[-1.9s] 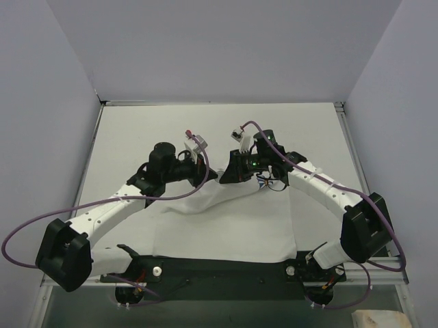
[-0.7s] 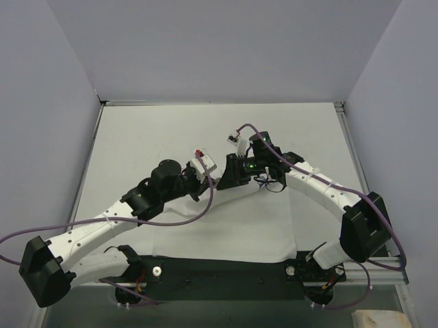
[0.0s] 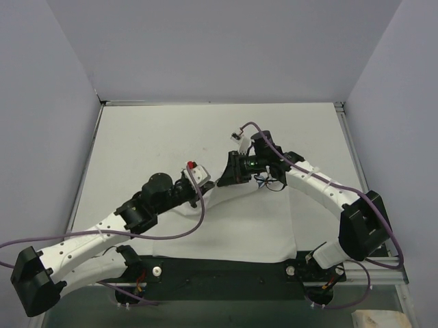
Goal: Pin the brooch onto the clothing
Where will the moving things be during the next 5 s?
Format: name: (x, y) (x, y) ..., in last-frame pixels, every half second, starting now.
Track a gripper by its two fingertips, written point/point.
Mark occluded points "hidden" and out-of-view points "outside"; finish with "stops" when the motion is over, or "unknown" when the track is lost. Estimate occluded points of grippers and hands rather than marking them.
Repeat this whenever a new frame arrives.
white T-shirt with daisy print: (224, 220) (224, 220) (224, 216) (223, 208) (223, 203) (220, 196) (218, 186) stops
round brooch: (217, 182) (231, 191) (229, 189) hidden hidden hidden (186, 124) stops
robot's left gripper: (215, 185)/(215, 185) (225, 192)/(225, 192) (220, 184)/(220, 184) (203, 144)/(203, 144) (192, 132)/(192, 132) (182, 131)/(182, 131) (176, 116)/(189, 115) (156, 151)/(176, 145) (144, 203)/(163, 192) (141, 229)/(159, 214) (141, 235)/(160, 220)
robot's right gripper: (218, 183)/(220, 183) (225, 172)/(226, 172) (232, 165)/(236, 166) (239, 167)/(256, 167) (246, 186)/(264, 186) (243, 177)/(262, 179) (244, 169)/(263, 171) (258, 177)/(279, 179) (272, 203)/(292, 210) (275, 222)/(292, 231) (278, 228)/(280, 229)

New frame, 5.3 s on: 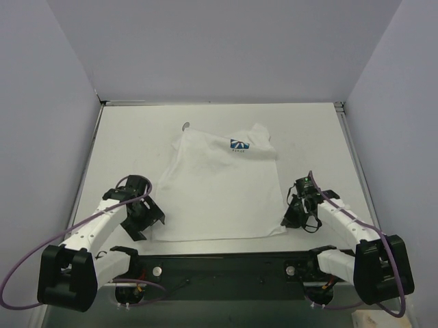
white T-shirt with daisy print: (220, 186) (222, 185) (224, 179) (224, 163) (218, 143) (213, 155) (220, 182) (223, 121) (220, 101) (218, 141) (217, 169)
robot's left gripper: (146, 238)/(163, 224) (159, 239)/(170, 229) (167, 232)/(167, 232) (166, 168)/(166, 168) (146, 93)/(146, 93) (93, 85)/(93, 85) (144, 79)/(144, 79) (142, 54)/(142, 54) (120, 68)/(120, 68) (110, 66)/(110, 66) (141, 73)/(141, 73)
robot's right gripper: (282, 224)/(284, 225) (285, 221)/(287, 222) (284, 218)/(285, 219) (285, 174)/(287, 175) (308, 111)/(310, 112) (348, 123)/(350, 122) (312, 88)/(314, 89) (317, 55)/(319, 56) (327, 82)/(329, 83) (350, 92)/(352, 92) (311, 81)/(313, 82)

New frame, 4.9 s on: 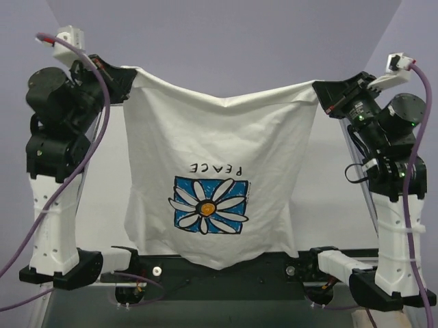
white T-shirt with daisy print: (216, 172) (221, 124) (219, 131) (213, 159) (217, 167) (217, 139) (217, 99) (221, 103) (221, 152) (223, 163) (225, 172)
robot's left gripper: (133, 70)/(133, 70) (133, 59)/(133, 59) (118, 73)/(118, 73) (107, 80)/(107, 80) (124, 76)/(124, 76) (151, 73)/(151, 73) (135, 21)/(135, 21) (142, 96)/(142, 96) (159, 189)/(159, 189) (161, 205)/(161, 205) (162, 225)/(162, 225)
robot's right gripper: (317, 82)/(319, 82) (318, 71)/(320, 72) (331, 90)/(333, 91) (340, 97)/(341, 97) (332, 92)/(334, 92) (291, 70)/(293, 71) (314, 19)/(315, 20) (305, 97)/(307, 98) (287, 191)/(288, 192) (289, 210)/(291, 211) (292, 225)/(293, 227)

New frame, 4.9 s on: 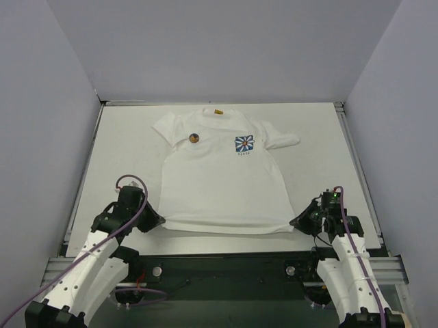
white T-shirt with daisy print: (224, 171) (225, 177) (225, 182) (225, 183) stops
robot's left gripper: (163, 220)/(163, 220) (163, 236)/(163, 236) (159, 240)/(161, 239) (147, 238)/(170, 228) (159, 206)/(182, 200) (194, 157)/(215, 152) (197, 167)/(218, 162) (201, 179)/(220, 174) (203, 181)/(221, 176) (202, 186)/(220, 180) (203, 185)/(221, 180)
robot's right gripper: (291, 223)/(292, 225) (291, 232)/(293, 234) (290, 237)/(293, 238) (282, 222)/(305, 236) (279, 192)/(302, 201) (274, 146)/(296, 153) (268, 132)/(283, 135) (268, 136)/(277, 137) (274, 138)/(276, 138) (298, 149)/(300, 150) (291, 168)/(307, 178)

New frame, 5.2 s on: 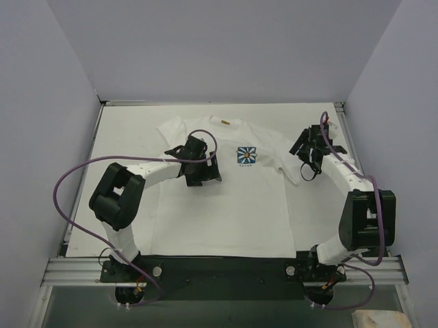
robot's left gripper: (202, 184)/(220, 179) (193, 148)/(208, 143) (205, 131)/(215, 128) (213, 132)/(213, 132) (205, 134)/(205, 134) (202, 135)/(202, 135) (175, 129)/(186, 124) (163, 141)/(178, 139) (170, 141)/(183, 142) (175, 142)/(182, 143) (172, 144)/(172, 144)
robot's right gripper: (294, 153)/(308, 161) (282, 147)/(284, 147) (278, 137)/(280, 138) (276, 128)/(277, 129) (272, 123)/(273, 124) (266, 121)/(267, 122) (241, 176)/(243, 176) (236, 205)/(238, 204) stops

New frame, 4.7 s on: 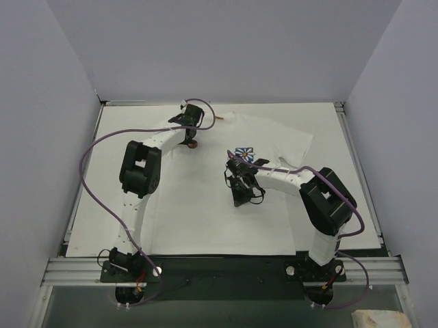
robot's left gripper: (178, 143)/(178, 143) (157, 144)/(157, 144) (129, 166)/(138, 158) (136, 157)/(146, 150) (156, 146)/(156, 146) (152, 155)/(152, 155) (147, 158)/(147, 158) (143, 160)/(143, 160) (179, 149)/(179, 149) (182, 186)/(182, 186) (180, 191)/(180, 191)
robot's right gripper: (236, 205)/(238, 205) (236, 205)/(237, 205) (235, 205)/(237, 205) (237, 203)/(238, 203) (267, 160)/(269, 161) (289, 149)/(291, 150) (298, 146)/(298, 147) (298, 146)/(299, 147) (291, 142)/(292, 143) (275, 184)/(276, 184) (275, 190)/(277, 191)

